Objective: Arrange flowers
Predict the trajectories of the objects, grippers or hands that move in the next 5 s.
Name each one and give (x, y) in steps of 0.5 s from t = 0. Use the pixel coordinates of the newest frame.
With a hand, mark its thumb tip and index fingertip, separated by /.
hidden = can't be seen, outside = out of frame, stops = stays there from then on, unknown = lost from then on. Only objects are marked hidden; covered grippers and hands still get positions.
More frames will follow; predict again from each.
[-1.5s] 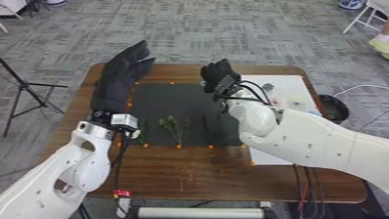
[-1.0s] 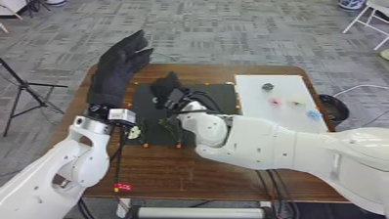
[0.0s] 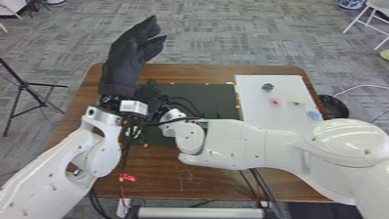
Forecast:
left hand: (166, 37)/(155, 16) (162, 35)/(151, 16) (158, 34)/(146, 15) (160, 34)/(147, 14) (159, 33)/(146, 13) (155, 36)/(142, 16) (157, 37)/(144, 18) stops
right hand: (142, 108)/(136, 100) (141, 108)/(135, 100) (141, 108)/(134, 100) (141, 108)/(135, 100) (142, 108)/(135, 98) (151, 107)/(143, 93) (173, 105)/(167, 94) (166, 109)/(159, 101) (164, 114)/(157, 105) (162, 115)/(155, 106) (162, 109)/(152, 99)

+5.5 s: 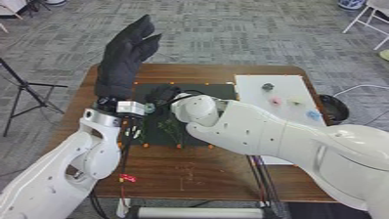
pale turquoise flower: (148, 108) (147, 114) stops
left hand: (161, 35)/(149, 15) (155, 38)/(142, 19) (157, 42)/(146, 22) (154, 45)/(142, 26) (123, 80)/(113, 63) (118, 89)/(109, 74) stops
right hand: (157, 108)/(147, 99) (157, 112)/(145, 105) (162, 109)/(146, 99) (169, 105)/(146, 93) (218, 114)/(198, 99) (218, 146)/(190, 134) (204, 160)/(178, 155) (193, 171)/(168, 172) (198, 161)/(177, 162) (200, 153)/(181, 154) (195, 151)/(175, 151)

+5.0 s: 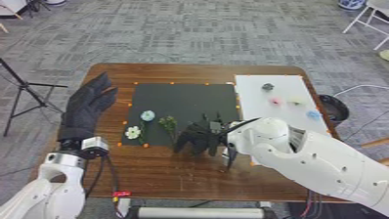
left hand: (117, 89)/(106, 73) (117, 89)/(106, 74) (118, 89)/(108, 74) (117, 90)/(107, 74) (115, 94)/(105, 79) (115, 96)/(104, 80) (114, 95)/(103, 79) (113, 94)/(102, 78) (112, 95)/(101, 80) (109, 99)/(98, 84) (107, 103)/(96, 88)
right hand: (195, 151)/(175, 151) (195, 147)/(176, 147) (196, 146)/(177, 147) (201, 133)/(187, 128) (234, 102)/(232, 87) (279, 94)/(285, 80) (289, 104)/(296, 90) (300, 113)/(307, 100) (301, 117)/(307, 105) (288, 113)/(291, 102) (275, 110)/(274, 99)

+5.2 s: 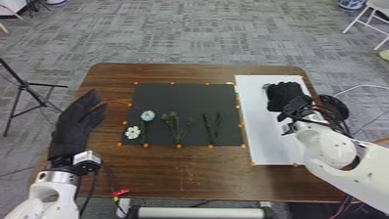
left hand: (106, 105)/(95, 89) (100, 112)/(89, 97) (100, 106)/(89, 92) (103, 100)/(92, 86) (105, 99)/(94, 85) (105, 100)/(95, 85) (103, 102)/(94, 87) (103, 103)/(92, 88) (103, 103)/(92, 88) (103, 102)/(91, 88) (105, 108)/(94, 93)
right hand: (270, 108)/(268, 97) (205, 100)/(202, 89) (175, 110)/(170, 99) (168, 115)/(162, 102) (165, 116)/(159, 102) (168, 111)/(165, 96) (177, 96)/(177, 78) (254, 93)/(258, 76) (267, 102)/(271, 88) (271, 104)/(275, 92) (272, 105)/(274, 94)

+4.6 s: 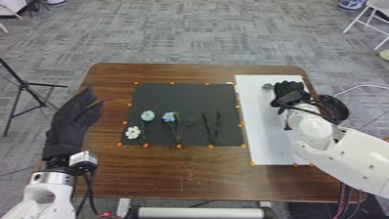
left hand: (103, 102)/(91, 88) (105, 109)/(95, 95) (106, 107)/(96, 92) (107, 104)/(97, 90) (108, 102)/(98, 87) (109, 103)/(98, 88) (109, 104)/(99, 90) (109, 106)/(99, 91) (107, 106)/(96, 92) (104, 107)/(93, 93) (102, 107)/(91, 93)
right hand: (272, 104)/(275, 92) (272, 105)/(274, 94) (244, 109)/(244, 98) (216, 113)/(214, 102) (188, 117)/(184, 106) (187, 113)/(184, 99) (186, 108)/(184, 92) (184, 104)/(184, 85) (223, 105)/(225, 90) (261, 107)/(265, 94) (289, 106)/(293, 96)

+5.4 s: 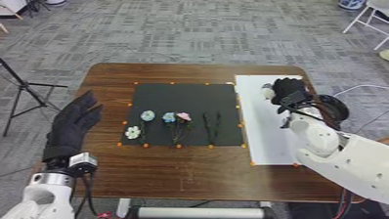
cream ruffled flower: (269, 94) (211, 95) (211, 99) (210, 102) (213, 103) stops
dark green leaf cluster: (267, 87) (267, 87) (267, 87) (267, 87) (267, 87) hidden (267, 87) (259, 91) (239, 114) (230, 120) (225, 124)
left hand: (102, 105)/(91, 91) (106, 104)/(95, 89) (106, 104)/(95, 90) (106, 105)/(96, 90) (106, 105)/(95, 91) (107, 104)/(97, 89) stops
right hand: (274, 100)/(274, 89) (219, 102)/(216, 91) (219, 104)/(215, 91) (219, 105)/(214, 92) (222, 102)/(219, 83) (258, 91)/(264, 72) (268, 97)/(269, 83) (260, 96)/(258, 85) (244, 119)/(240, 106) (235, 124)/(232, 112) (230, 128)/(227, 115)

